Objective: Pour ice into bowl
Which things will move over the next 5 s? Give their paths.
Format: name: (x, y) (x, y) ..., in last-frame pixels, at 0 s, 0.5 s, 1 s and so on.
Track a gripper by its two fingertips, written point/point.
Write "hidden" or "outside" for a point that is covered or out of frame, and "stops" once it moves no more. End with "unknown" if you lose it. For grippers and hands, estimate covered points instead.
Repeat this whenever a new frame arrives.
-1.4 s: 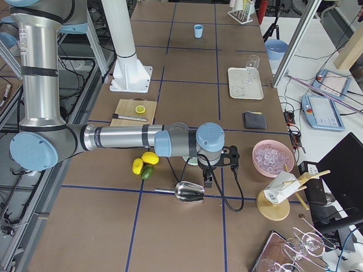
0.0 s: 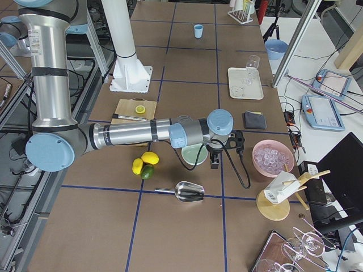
light green bowl: (195, 154) (195, 154) (195, 154) (195, 154) (195, 153) (195, 153) (199, 136) (205, 116) (210, 96) (211, 85) (211, 76)
robot's left gripper: outside outside outside outside/(205, 2) outside/(204, 3) (206, 1)/(204, 6) (203, 9)/(201, 13) (196, 16)/(195, 20) (189, 22)/(189, 27) (192, 25)/(192, 30) (195, 26)/(195, 31)
robot's right gripper: (212, 145)/(213, 164) (204, 146)/(203, 163) (199, 153)/(198, 170) (194, 155)/(194, 170) (192, 154)/(192, 168) (192, 159)/(192, 161) (194, 152)/(194, 153) (202, 129)/(202, 130) (206, 102)/(206, 103) (206, 91)/(206, 92) (205, 83)/(205, 84)

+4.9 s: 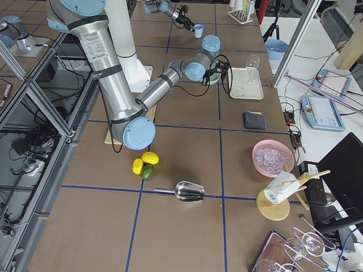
light green bowl: (212, 76) (209, 74) (207, 72) (205, 70) (201, 64) (199, 61) stops
light blue cup: (199, 31) (199, 31) (199, 31) (199, 30) (204, 24) (208, 18) (211, 16) (212, 21) (211, 26) (207, 32) (203, 38)
robot's left gripper: (194, 26)/(194, 31) (197, 27)/(198, 33) (198, 29)/(199, 35) (200, 30)/(200, 35) (205, 23)/(205, 28) (210, 18)/(209, 22) (212, 14)/(212, 19) (213, 17)/(212, 23) (212, 29)/(211, 36) (207, 34)/(206, 42) (206, 33)/(204, 42)
robot's right gripper: (206, 84)/(205, 84) (204, 82)/(204, 82) (203, 80)/(203, 81) (200, 77)/(200, 77) (196, 71)/(196, 71) (196, 66)/(196, 66) (196, 68)/(195, 69) (198, 61)/(197, 67) (204, 66)/(201, 77) (205, 74)/(203, 85) (206, 75)/(204, 86)

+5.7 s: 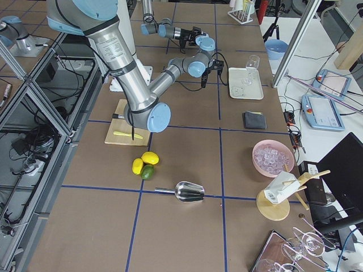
light blue cup: (201, 40) (201, 40) (201, 41) (201, 40) (201, 39) (200, 37) (198, 38) (197, 39) (197, 37) (202, 30) (206, 22)
robot's left gripper: (205, 35)/(203, 42) (206, 35)/(204, 41) (206, 35)/(204, 40) (204, 37)/(202, 42) (204, 37)/(202, 41) (204, 33)/(201, 40) (202, 37)/(198, 45) (200, 38)/(196, 46) (198, 39)/(194, 45) (204, 30)/(203, 36) (206, 22)/(206, 28)
robot's right gripper: (205, 76)/(203, 87) (205, 76)/(203, 87) (205, 76)/(203, 87) (205, 76)/(203, 87) (205, 76)/(203, 87) (205, 75)/(203, 86) (204, 75)/(202, 86) (204, 75)/(202, 86) (204, 74)/(202, 85) (200, 68)/(197, 79) (198, 61)/(196, 71)

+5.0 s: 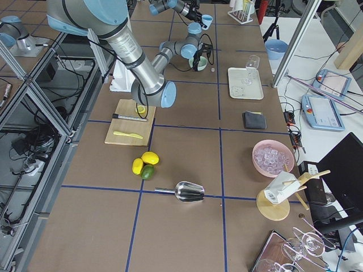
light green bowl: (198, 63) (198, 63) (198, 63) (199, 61) (201, 58) (202, 61) (204, 64) (202, 70) (200, 75) (198, 88) (197, 110)
light blue cup: (206, 22) (206, 21) (206, 21) (206, 21) (205, 21) hidden hidden hidden hidden (199, 30) (199, 30)
robot's left gripper: (206, 22)/(206, 27) (206, 18)/(207, 23) (206, 19)/(207, 24) (206, 22)/(206, 27) (205, 20)/(206, 25) (202, 25)/(203, 29) (201, 29)/(202, 32) (199, 27)/(201, 32) (199, 19)/(200, 25) (204, 12)/(203, 19) (210, 7)/(208, 15)
robot's right gripper: (198, 61)/(196, 71) (197, 62)/(195, 71) (196, 65)/(195, 72) (196, 68)/(196, 69) (200, 62)/(200, 63) (202, 67)/(202, 67) (202, 72)/(202, 72) (203, 75)/(203, 75) (201, 79)/(201, 79) (196, 95)/(196, 96) (195, 122)/(195, 123)

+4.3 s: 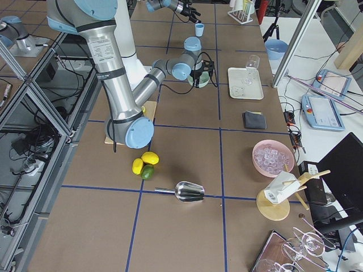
light green bowl: (199, 79) (197, 102) (196, 125) (194, 144) hidden hidden hidden (192, 146) stops
robot's left gripper: (201, 15)/(201, 22) (207, 9)/(206, 17) (213, 3)/(210, 12) outside/(211, 9) outside/(212, 8) outside/(214, 2) outside outside stops
robot's right gripper: (198, 87)/(197, 88) (196, 112)/(196, 113) (195, 137)/(195, 138) (193, 154)/(193, 155) (193, 159)/(194, 171) (199, 170)/(204, 187) (199, 169)/(203, 189) (199, 170)/(202, 191) (198, 169)/(200, 190) stops

